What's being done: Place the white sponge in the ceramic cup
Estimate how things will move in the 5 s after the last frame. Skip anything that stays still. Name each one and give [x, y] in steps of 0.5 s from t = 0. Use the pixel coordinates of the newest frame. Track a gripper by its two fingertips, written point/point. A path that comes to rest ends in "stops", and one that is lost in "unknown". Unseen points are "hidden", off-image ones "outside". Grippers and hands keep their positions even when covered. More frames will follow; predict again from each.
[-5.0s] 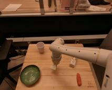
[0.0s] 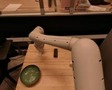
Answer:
white sponge: [40, 54] [39, 55] [39, 55] [39, 55] [39, 55] [39, 55] [37, 52] [36, 46] [37, 40] stops
robot's right gripper: [40, 53]/[39, 52] [40, 53]/[38, 52] [39, 53]/[38, 53] [39, 53]/[38, 53] [40, 53]/[37, 53] [40, 53]/[37, 53] [38, 50]/[37, 50] [35, 43]/[35, 43] [37, 38]/[36, 38] [39, 38]/[38, 38] [38, 39]/[37, 39]

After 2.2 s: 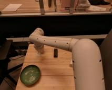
white sponge: [39, 55] [39, 55] [36, 49] [37, 43] [37, 39] [37, 40] [38, 41] [38, 42] [37, 43] [38, 43] [38, 43]
robot's right gripper: [40, 53]/[37, 53] [39, 53]/[38, 53] [37, 47]/[36, 47] [36, 41]/[35, 41] [40, 37]/[39, 37] [37, 39]/[37, 39] [39, 39]/[39, 39] [38, 40]/[37, 40] [38, 40]/[37, 40] [38, 41]/[37, 41] [40, 42]/[36, 41]

